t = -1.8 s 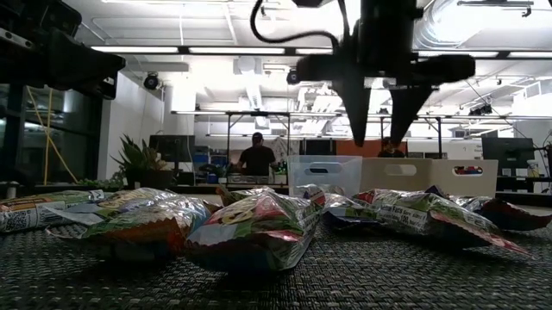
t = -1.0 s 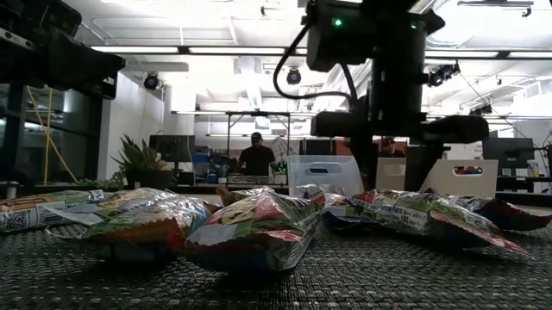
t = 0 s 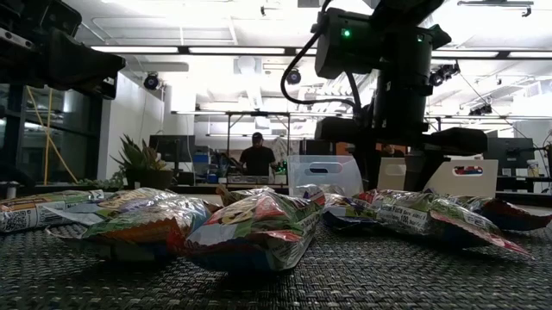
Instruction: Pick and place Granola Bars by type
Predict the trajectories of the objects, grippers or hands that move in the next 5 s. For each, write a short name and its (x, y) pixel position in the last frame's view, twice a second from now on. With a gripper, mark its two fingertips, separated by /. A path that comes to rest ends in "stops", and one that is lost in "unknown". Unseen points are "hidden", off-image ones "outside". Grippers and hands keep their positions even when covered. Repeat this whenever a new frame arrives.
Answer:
silvery granola bar: hidden hidden hidden (374, 158) (356, 98) (338, 37) hidden hidden hidden (311, 75) (313, 134)
green granola bar with orange ends: (138, 224) (125, 226) (116, 226) stops
green granola bar with red ends: (255, 231) (247, 232) (241, 233) stops
dark woven placemat: (289, 257) (282, 258) stops
robot's right gripper: (371, 211)/(401, 215) (375, 212)/(392, 214) (371, 193)/(386, 195) (342, 166)/(352, 170) (269, 109)/(275, 117) (242, 3)/(246, 14) outside outside outside (308, 79)/(314, 80) (306, 131)/(312, 132)

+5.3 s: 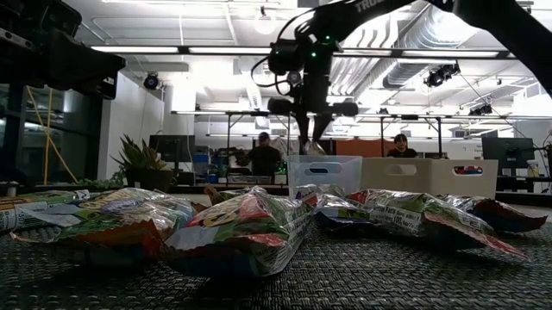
silvery granola bar: (315, 152) (321, 170) (325, 184) (322, 186) stops
robot's right gripper: (307, 145)/(313, 145) (312, 161)/(318, 160) (311, 174)/(318, 173) (309, 174)/(322, 173) (309, 159)/(325, 156) (317, 103)/(331, 103) (339, 23)/(353, 32) (373, 3)/(393, 16) (405, 25)/(436, 35) (469, 31)/(504, 36) (506, 108)/(550, 117)

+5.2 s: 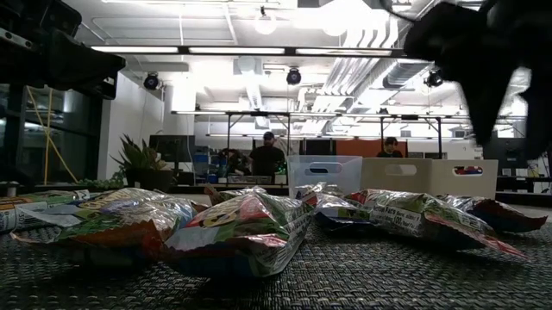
granola bar with dark red ends: (485, 214) (485, 214) (493, 214) (501, 213) (509, 211) (515, 211) (485, 162) (378, 33) hidden hidden (333, 23)
robot's right gripper: (480, 148)/(525, 159) (448, 171)/(491, 183) (437, 202)/(485, 217) (480, 213)/(531, 225) (490, 215)/(519, 222) (504, 217)/(517, 220) (467, 174)/(477, 178) (352, 27)/(358, 33) outside outside (322, 5)/(326, 6)

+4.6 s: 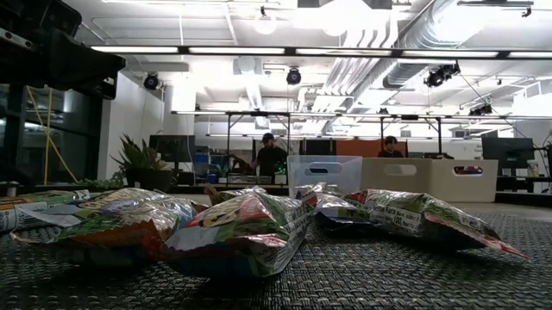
granola bar with dark red ends: hidden (333, 23) (372, 97) (385, 159) hidden hidden hidden hidden hidden hidden hidden
robot's right gripper: outside (331, 26)/(335, 26) (369, 105)/(372, 104) (375, 165)/(379, 165) (367, 171)/(372, 172) (363, 159)/(369, 159) (336, 93)/(340, 94) outside/(318, 4) outside outside (452, 111)/(465, 115)

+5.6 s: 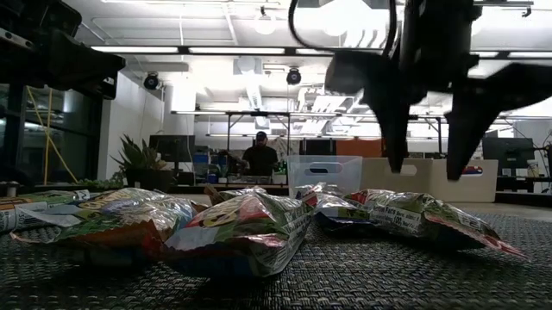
green and silver granola bar: hidden hidden hidden hidden hidden hidden (414, 208) (390, 168) (365, 128) (368, 99) (377, 72)
green granola bar with orange ends: (116, 226) (116, 226) (116, 226) (116, 226) (102, 227) (88, 228) (73, 228) stops
green granola bar with red ends: (241, 233) (241, 233) (241, 233) (241, 233) (229, 234) (216, 235) (204, 236) stops
green granola bar with red ends: (425, 220) (425, 220) (425, 220) (425, 220) (417, 220) (410, 220) (402, 220) stops
dark woven placemat: (278, 258) (278, 258) (278, 258) (278, 258) (271, 259) (264, 259) (257, 259) stops
robot's right gripper: (397, 174)/(446, 179) (392, 208)/(444, 210) (386, 211)/(437, 213) (392, 224)/(445, 225) (404, 226)/(437, 226) (410, 225)/(431, 225) (398, 215)/(416, 216) (371, 205)/(388, 207) (348, 141)/(361, 145) (335, 40)/(343, 46) outside/(360, 1)

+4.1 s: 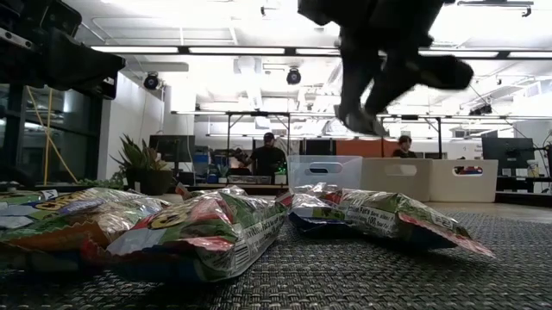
green and silver granola bar: (361, 121) (370, 94) (379, 67) (388, 40) (430, 90) (432, 133) hidden hidden hidden hidden hidden
robot's right gripper: (341, 118)/(353, 122) (337, 26)/(345, 33) outside/(366, 0) (383, 35)/(390, 37) (428, 79)/(436, 78) (439, 120)/(446, 118) (431, 153)/(438, 151) (427, 156)/(434, 154) (428, 156)/(436, 154) (424, 148)/(435, 144) (366, 75)/(378, 81)

